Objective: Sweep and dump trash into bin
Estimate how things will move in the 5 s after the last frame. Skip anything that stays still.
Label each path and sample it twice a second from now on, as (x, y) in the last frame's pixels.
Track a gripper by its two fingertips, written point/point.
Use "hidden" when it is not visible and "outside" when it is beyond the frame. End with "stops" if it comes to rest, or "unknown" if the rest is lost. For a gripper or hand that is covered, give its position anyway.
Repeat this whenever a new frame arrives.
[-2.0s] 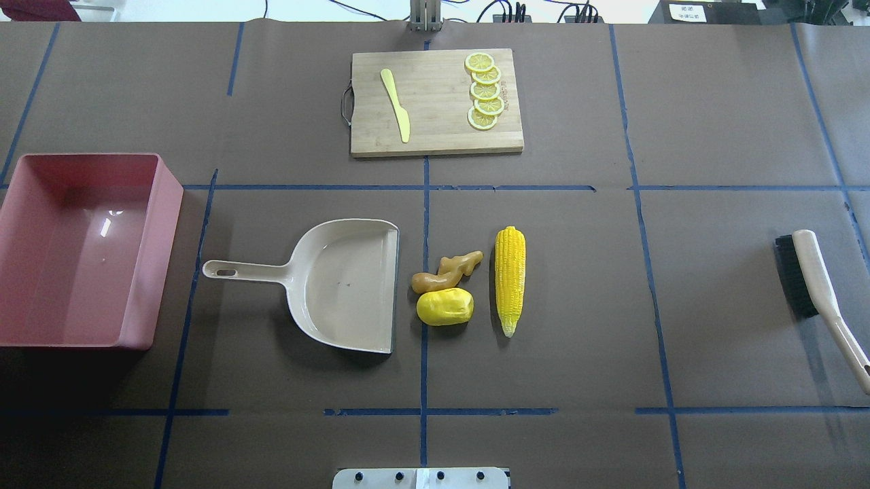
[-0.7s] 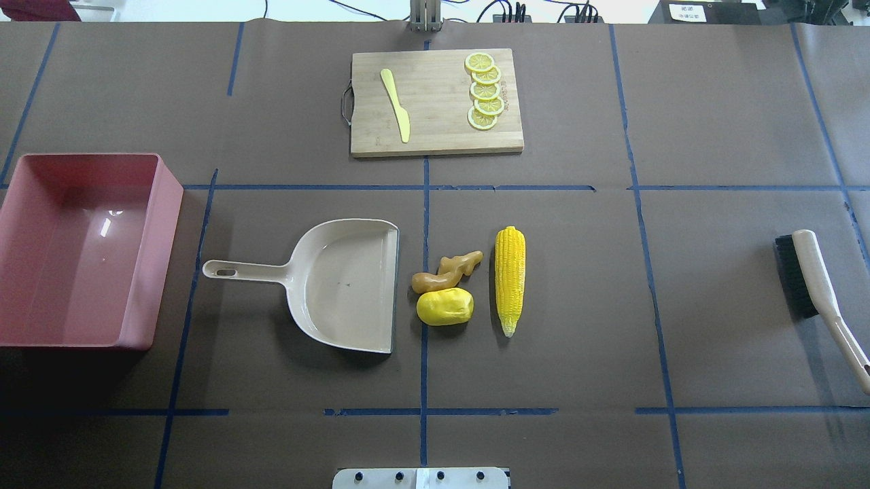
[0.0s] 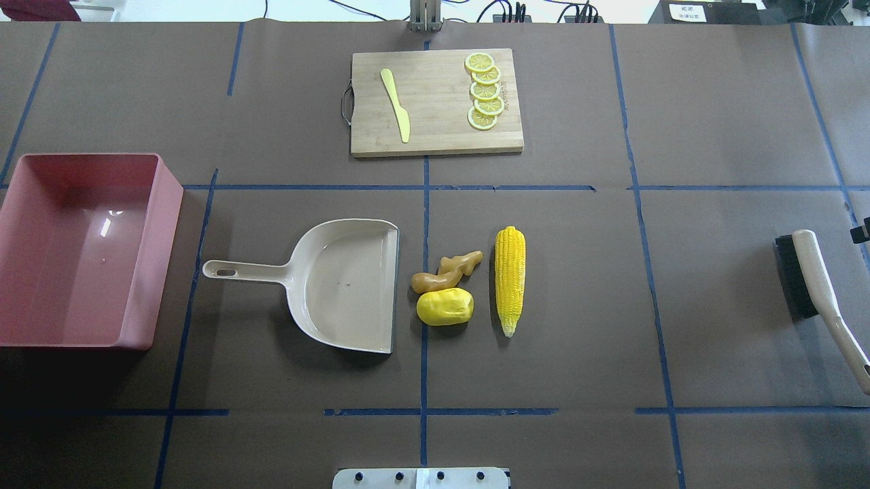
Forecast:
beige hand brush with black bristles: (820, 299) (820, 299) (820, 299) (820, 299) (820, 299) (820, 299) (820, 299) (820, 299) (814, 291) (799, 274) (778, 260)
robot's right gripper: (863, 238)/outside (846, 275)/outside (840, 289)/outside (837, 289)/outside (832, 294)/outside (820, 312)/outside (822, 340)/outside (832, 350)/(852, 348) (829, 344)/(844, 343) (804, 323)/(818, 322) (783, 308)/(797, 307)

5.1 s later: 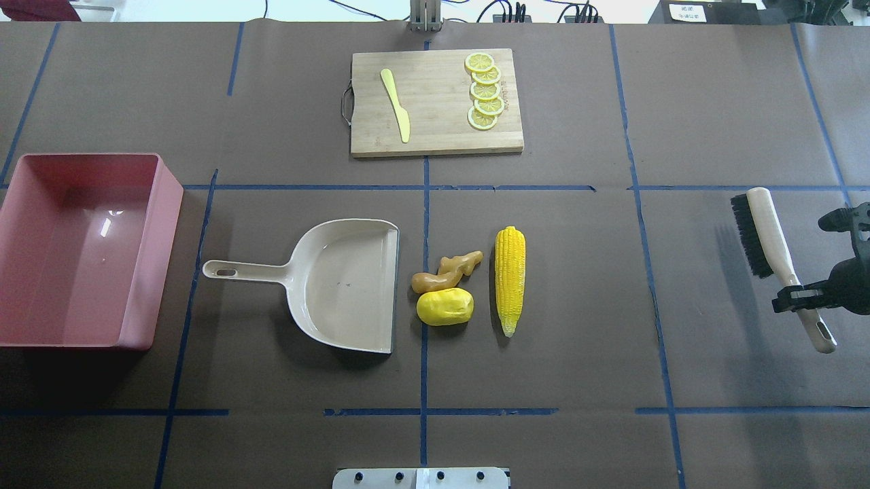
robot's left gripper: outside (41, 145)/(84, 175) (165, 187)/(189, 234) (220, 218)/(225, 274) (235, 219)/(232, 274) (255, 234)/(250, 287) (265, 236)/(260, 287) (275, 247)/(271, 297) (285, 256)/(282, 302) (288, 274)/(287, 291) (288, 272)/(288, 288)

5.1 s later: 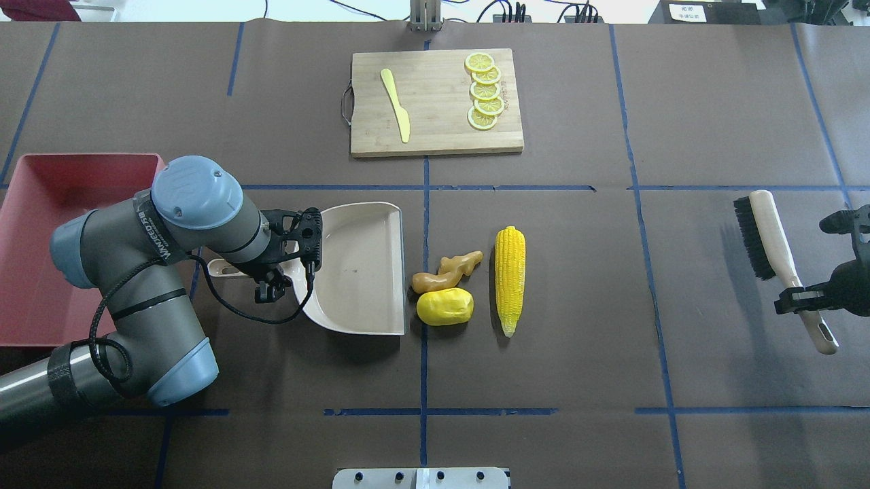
beige hand brush with black bristles: (778, 259) (778, 259) (778, 259) (772, 261) (753, 269) (717, 286) (663, 302) (603, 309) (551, 315) (516, 322) (494, 327)
yellow corn cob: (510, 280) (510, 280) (510, 280) (510, 280) (510, 280) (510, 280) (510, 280) (508, 280) (501, 280) (487, 281) (467, 282)
robot's right gripper: (785, 309)/(799, 309) (785, 309)/(799, 308) (785, 309)/(799, 308) (782, 309)/(796, 309) (757, 315)/(771, 315) (719, 334)/(733, 335) (664, 349)/(678, 350) (597, 360)/(611, 360) (540, 365)/(555, 366) (511, 373)/(526, 373) (489, 378)/(505, 378)

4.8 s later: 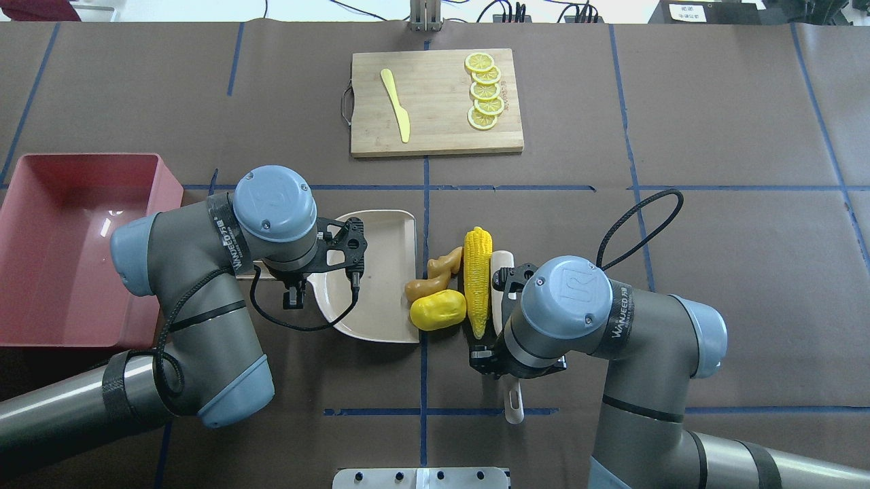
beige hand brush with black bristles: (504, 326) (483, 328) (467, 332) (456, 334) (442, 333) (433, 332) (424, 333) (417, 334) (419, 334) (436, 328) (460, 320)
yellow corn cob: (477, 281) (454, 282) (436, 284) (429, 284) (409, 283) (401, 283) (394, 283) (390, 281) (391, 281) (398, 281) (402, 282)
brown ginger root: (436, 274) (423, 271) (398, 268) (396, 268) (379, 266) (372, 266) (369, 266) (368, 266) (369, 266) stops
lumpy yellow toy vegetable: (438, 310) (421, 318) (398, 317) (390, 320) (375, 319) (367, 319) stops
robot's right gripper: (498, 376)/(513, 377) (476, 379)/(491, 379) (461, 382)/(476, 382) (449, 383)/(464, 383) (435, 382)/(450, 382) (423, 383)/(438, 383) (414, 385)/(429, 385) (403, 385)/(418, 385) (405, 386)/(420, 386) (425, 379)/(440, 379) (449, 370)/(464, 371)

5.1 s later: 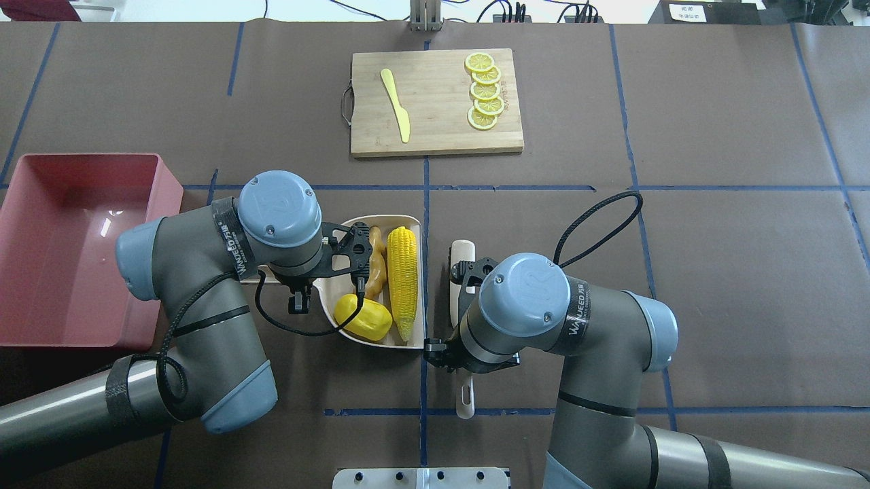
beige hand brush with black bristles: (462, 319) (481, 307) (491, 302) (492, 302) (494, 302) (494, 302) stops
beige dustpan: (351, 281) (351, 268) (350, 245) (323, 208) (245, 184) (150, 164) (70, 171) (41, 181) (16, 191) (11, 200) (8, 211)
yellow corn cob: (402, 283) (401, 268) (397, 242) (365, 201) (295, 175) (208, 156) (128, 166) (83, 177) (41, 189) (29, 199) (37, 216)
brown ginger root: (375, 265) (372, 250) (364, 228) (331, 193) (263, 167) (177, 149) (98, 158) (50, 167) (8, 174) (3, 174) (12, 186)
lumpy yellow toy vegetable: (363, 318) (362, 305) (360, 283) (330, 248) (255, 222) (161, 204) (76, 213) (35, 223) (0, 233) (0, 238) hidden
robot's left gripper: (307, 278)/(306, 294) (304, 270)/(304, 287) (298, 253)/(299, 269) (267, 227)/(269, 243) (202, 201)/(202, 217) (107, 174)/(104, 191) (32, 182)/(28, 199) outside outside outside outside
robot's right gripper: (452, 369)/(467, 370) (475, 354)/(490, 355) (485, 350)/(500, 350) (485, 350)/(500, 351) stops

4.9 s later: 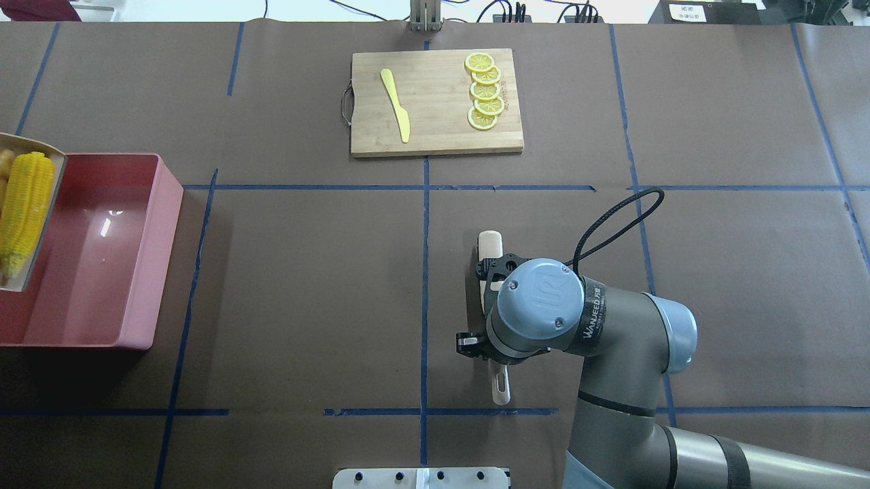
beige dustpan: (8, 211) (7, 215) (7, 217) (22, 216) (78, 208) (134, 200) (217, 233) (314, 287) (340, 289) stops
yellow corn cob: (24, 213) (94, 230) (141, 242) (141, 242) (141, 242) (141, 242) hidden hidden (141, 242) stops
brown ginger root: (3, 177) (56, 230) (93, 266) (95, 266) (95, 267) (95, 267) hidden hidden (92, 266) stops
robot's left gripper: outside outside outside outside outside (57, 178)/(52, 197) (190, 242)/(188, 261) (262, 289)/(262, 307) (294, 291)/(294, 308) (299, 291)/(299, 308) (306, 281)/(305, 310)

